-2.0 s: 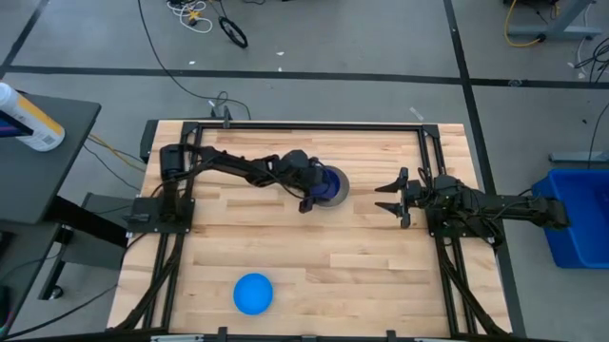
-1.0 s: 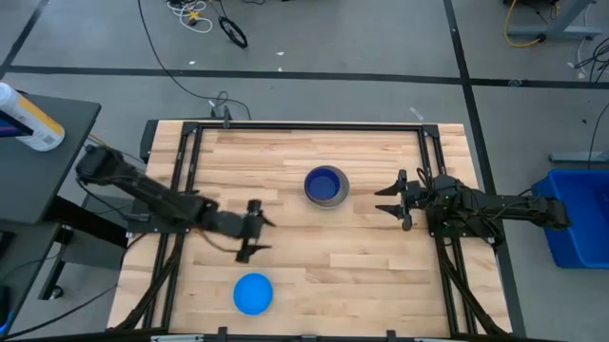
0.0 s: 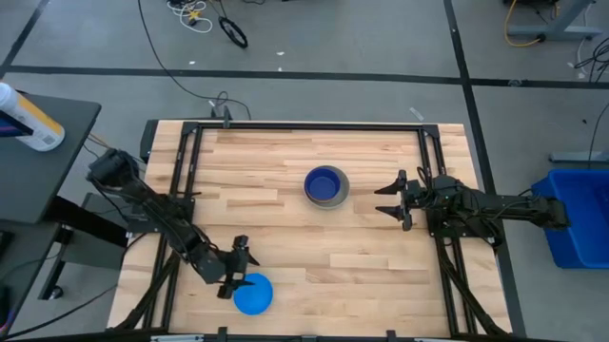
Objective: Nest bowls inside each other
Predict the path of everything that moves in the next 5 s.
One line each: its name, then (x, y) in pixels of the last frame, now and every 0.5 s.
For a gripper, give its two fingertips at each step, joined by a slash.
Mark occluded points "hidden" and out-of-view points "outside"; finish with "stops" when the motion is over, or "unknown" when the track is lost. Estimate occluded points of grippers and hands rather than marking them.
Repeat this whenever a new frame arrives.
light blue bowl: (253, 294) (253, 294) (253, 294) (253, 293) (254, 288) (270, 270) (295, 227) (305, 196) (316, 186) stops
robot's left gripper: (259, 265)/(254, 284) (259, 266)/(254, 284) (260, 268)/(256, 283) (258, 270)/(256, 279) (259, 269)/(259, 270) (278, 253)/(278, 254) (300, 207)/(300, 208) (300, 174)/(300, 175) (321, 168)/(321, 168) stops

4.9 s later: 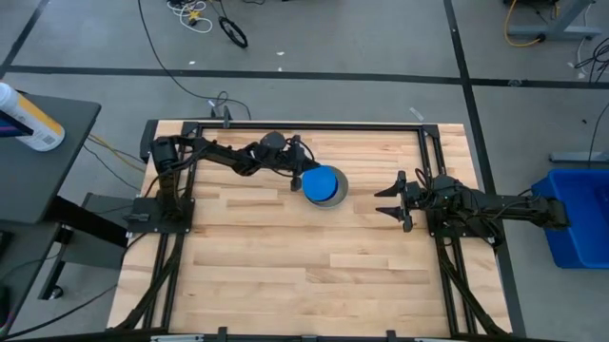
robot's left gripper: (319, 166)/(319, 166) (321, 164)/(322, 167) (322, 160)/(323, 167) (328, 156)/(328, 159) (330, 161)/(330, 161) (334, 166)/(334, 166) (334, 172)/(333, 173) (291, 173)/(291, 174) (256, 192)/(256, 192) (252, 199)/(252, 200) (247, 197)/(246, 198)
robot's right gripper: (375, 209)/(374, 195) (375, 208)/(374, 196) (375, 208)/(374, 196) (375, 208)/(374, 196) (375, 209)/(374, 195) (375, 210)/(374, 194) (375, 210)/(374, 195) (382, 221)/(376, 207) (388, 224)/(382, 212) stops

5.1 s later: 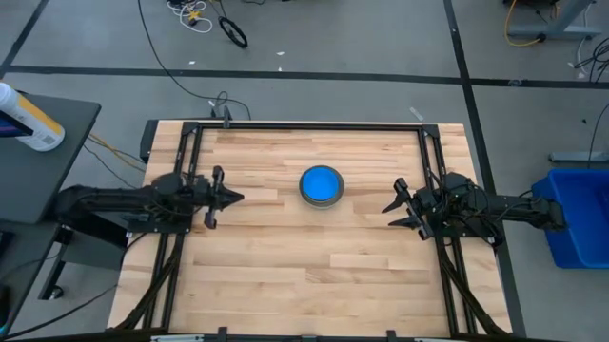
robot's right gripper: (388, 224)/(382, 212) (388, 225)/(381, 211) (389, 225)/(382, 210) (389, 226)/(380, 211) (377, 208)/(376, 191) (375, 200)/(377, 185) stops

